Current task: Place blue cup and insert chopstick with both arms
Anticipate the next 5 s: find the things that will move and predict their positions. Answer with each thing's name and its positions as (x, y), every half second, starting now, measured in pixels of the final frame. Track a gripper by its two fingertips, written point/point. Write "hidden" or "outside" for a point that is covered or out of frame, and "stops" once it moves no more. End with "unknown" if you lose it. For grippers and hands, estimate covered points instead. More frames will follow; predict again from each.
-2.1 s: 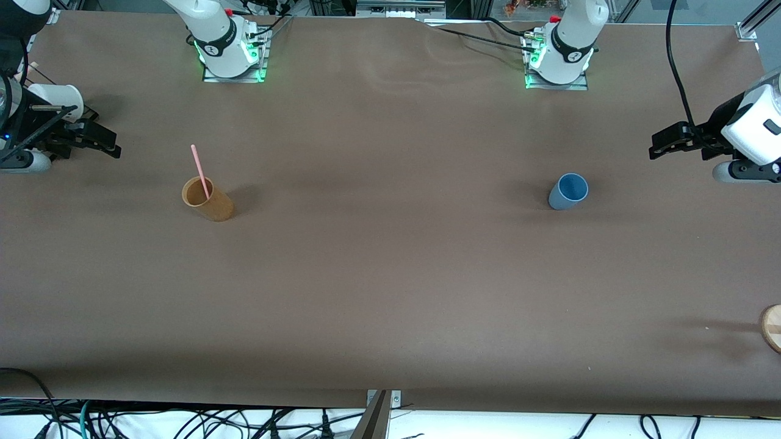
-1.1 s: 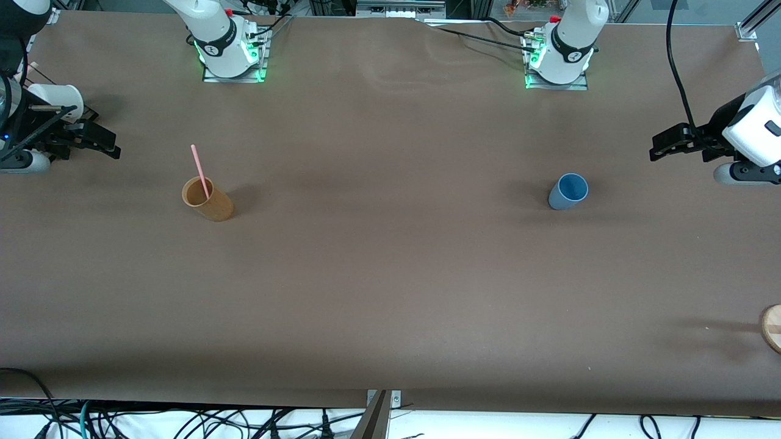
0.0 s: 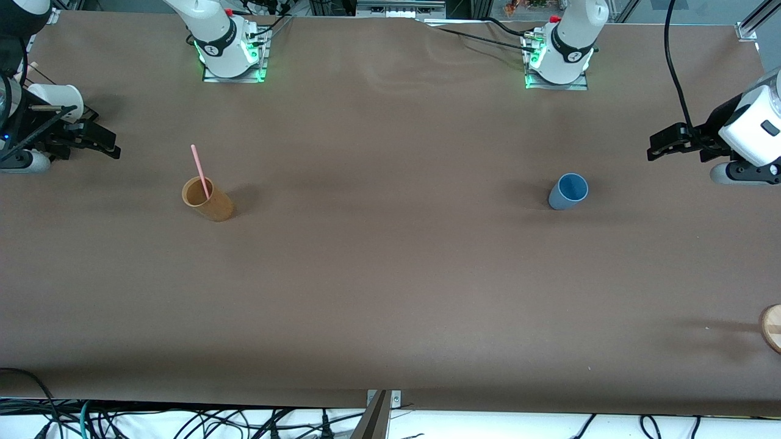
robot's left gripper: (650, 155)/(699, 157) (648, 158)/(696, 159) (647, 158)/(695, 159) (646, 158)/(694, 159) (645, 158)/(692, 159) (615, 183)/(658, 184) (590, 200)/(626, 202) (583, 191)/(616, 193) (575, 190)/(607, 193) (577, 190)/(591, 192) (580, 191)/(582, 191)

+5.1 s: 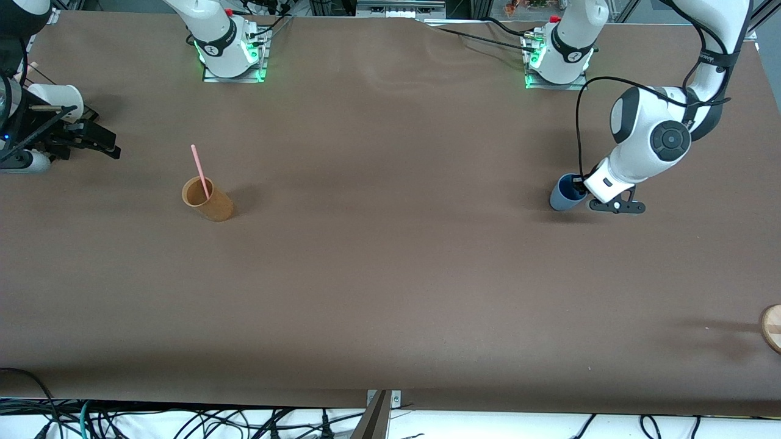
blue cup: (567, 191) (548, 203) (458, 200) (386, 198) hidden hidden (355, 196) stops
pink chopstick: (203, 179) (203, 179) (203, 179) (203, 179) (203, 179) (203, 179) (203, 179) (203, 179) (203, 179) (205, 177) (217, 161)
robot's left gripper: (581, 192)/(583, 192) (567, 202)/(569, 202) (453, 194)/(455, 193) (388, 189)/(390, 189) (368, 189)/(370, 189) (363, 195)/(374, 193) (372, 212)/(408, 211) (453, 225)/(495, 226) (578, 213)/(625, 214) (635, 168)/(685, 166) (655, 149)/(705, 148)
robot's right gripper: (70, 155)/(117, 155) (70, 155)/(117, 155) (70, 155)/(116, 155) (70, 155)/(116, 155) (70, 155)/(116, 155) (70, 155)/(116, 155) (107, 166)/(148, 166) (180, 170)/(215, 175) (192, 167)/(211, 170) (200, 167)/(203, 168) (182, 156)/(185, 156)

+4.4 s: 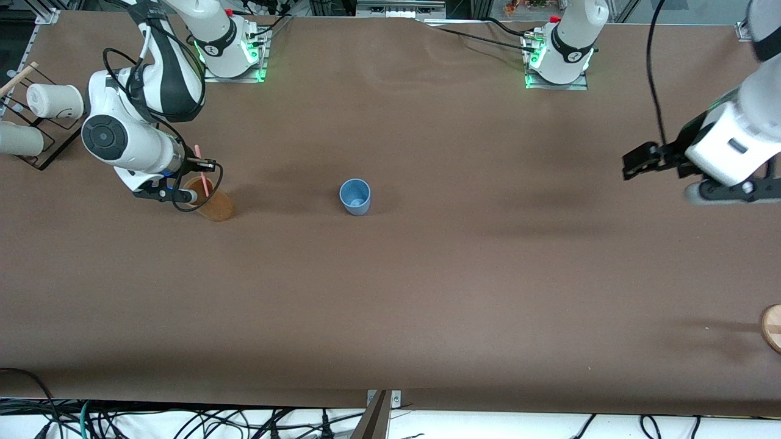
pink chopstick: (204, 179) (215, 163) (227, 146) (278, 130) (328, 154) (343, 163) (351, 169) (359, 176) stops
robot's left gripper: (627, 174)/(677, 172) (656, 151)/(706, 149) (652, 148)/(701, 147) stops
robot's right gripper: (200, 168)/(203, 168) (186, 158)/(189, 158) (189, 132)/(193, 132) (277, 111)/(280, 111) (329, 140)/(332, 140) (340, 149)/(343, 150) (340, 159)/(344, 159) (321, 163)/(350, 167) (242, 198)/(283, 200) (141, 188)/(185, 189) (95, 157)/(141, 159)

